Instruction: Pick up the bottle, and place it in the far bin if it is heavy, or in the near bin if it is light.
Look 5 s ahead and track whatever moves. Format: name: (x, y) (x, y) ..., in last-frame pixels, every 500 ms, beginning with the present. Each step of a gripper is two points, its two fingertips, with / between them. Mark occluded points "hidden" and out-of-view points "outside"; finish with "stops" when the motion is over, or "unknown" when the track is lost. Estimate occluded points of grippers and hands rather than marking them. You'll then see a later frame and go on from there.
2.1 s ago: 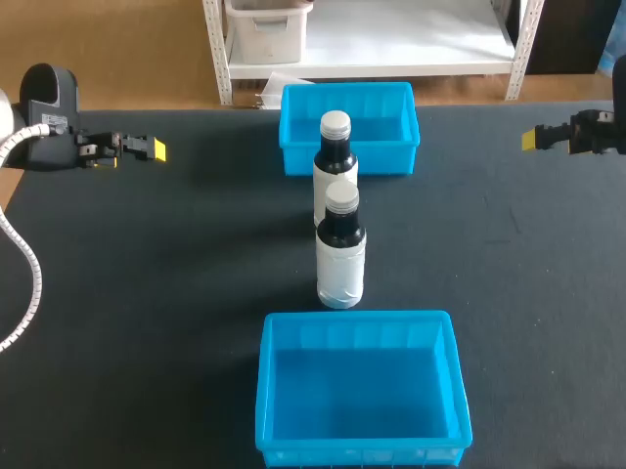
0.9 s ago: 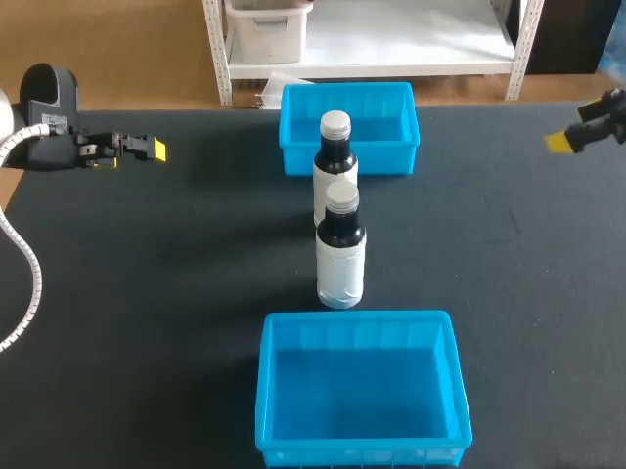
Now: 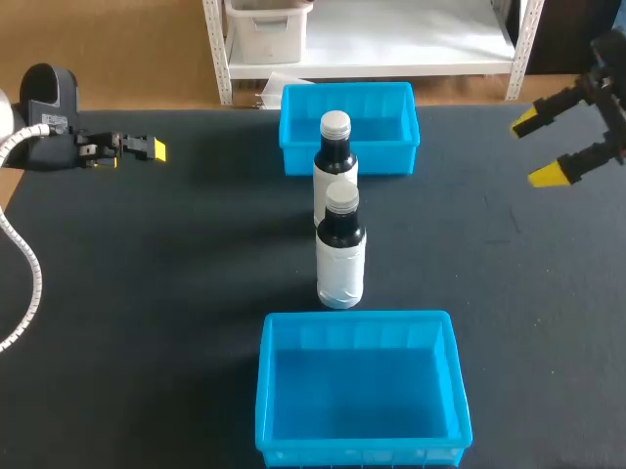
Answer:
robot's right gripper: (529, 179)/(513, 134) (472, 199)/(465, 153) (406, 224)/(398, 178) (370, 232)/(363, 189) (352, 248)/(348, 205) (338, 248)/(337, 206) (336, 247)/(334, 207) (333, 241)/(331, 210) (330, 241)/(329, 212) (331, 238)/(330, 203) (330, 229)/(329, 208)

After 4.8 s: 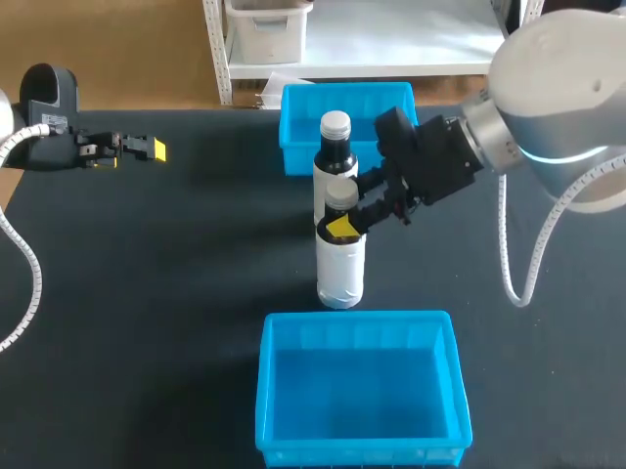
dark bottle with white label and cap: (340, 246) (339, 247) (345, 245) (365, 223) (398, 197) (440, 168) (467, 135) (461, 91) (429, 61) (383, 60) (354, 67)
robot's right gripper: (331, 229)/(330, 208) (329, 231)/(328, 210) (334, 228)/(332, 208) (351, 206)/(350, 185) (382, 176)/(380, 155) (429, 143)/(430, 123) (465, 114)/(467, 96) (457, 65)/(461, 47) (420, 38)/(424, 21) (376, 36)/(378, 19) (328, 47)/(329, 30)

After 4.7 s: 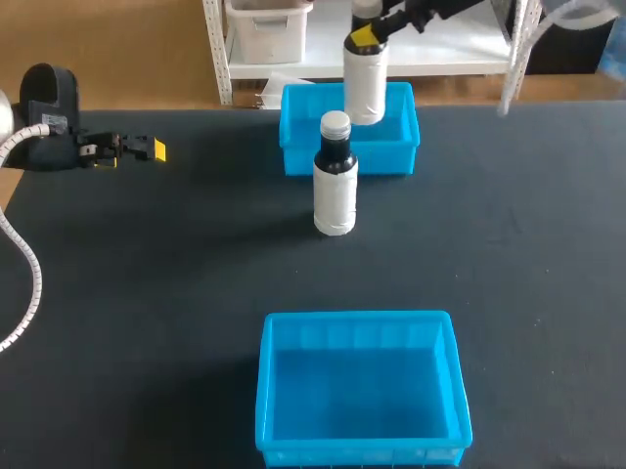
dark bottle with white label and cap: (365, 60) (346, 72) (328, 84) (316, 93) stops
robot's right gripper: (355, 39)/(357, 22) (317, 54)/(318, 38) (307, 65)/(311, 48) (303, 73)/(308, 57) (302, 78)/(308, 63) (302, 80)/(308, 63) (316, 82)/(330, 51) (381, 84)/(386, 60) (434, 104)/(427, 80) (415, 144)/(401, 115) (378, 149)/(374, 113)

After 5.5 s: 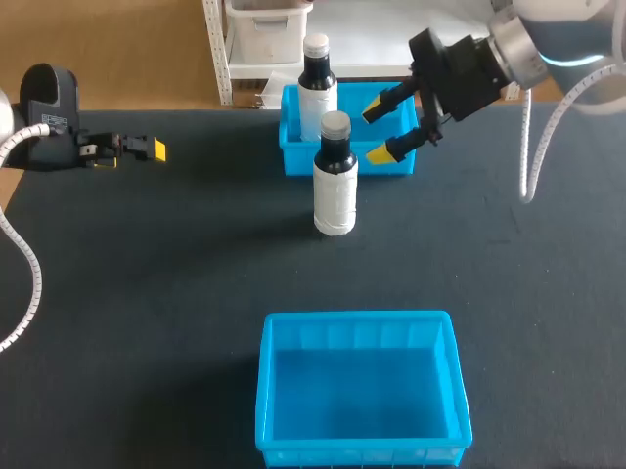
dark bottle with white label and cap: (335, 176) (335, 176) (335, 176) (335, 176) (336, 176) (336, 176) (352, 161) (394, 157) (452, 156) (474, 122) (487, 79)
robot's right gripper: (369, 159)/(365, 120) (347, 163)/(343, 128) (334, 167)/(329, 133) (328, 165)/(324, 137) (326, 160)/(323, 142) (326, 156)/(323, 140) (340, 140)/(337, 124) (386, 134)/(383, 117) (448, 132)/(446, 115) (491, 102)/(494, 85) (499, 49)/(507, 31)

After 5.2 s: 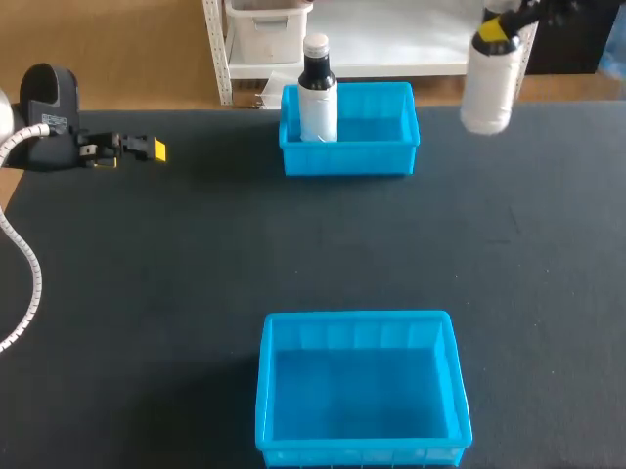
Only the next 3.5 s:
dark bottle with white label and cap: (492, 63) (446, 53) (400, 44) (387, 61) (375, 77) (373, 84) (372, 90) (371, 97)
robot's right gripper: (480, 31)/(488, 14) (428, 17)/(436, 1) (389, 20)/(397, 5) (367, 35)/(374, 22) (364, 53)/(370, 41) (362, 63)/(368, 50) (359, 74)/(366, 61) (358, 80)/(371, 60)

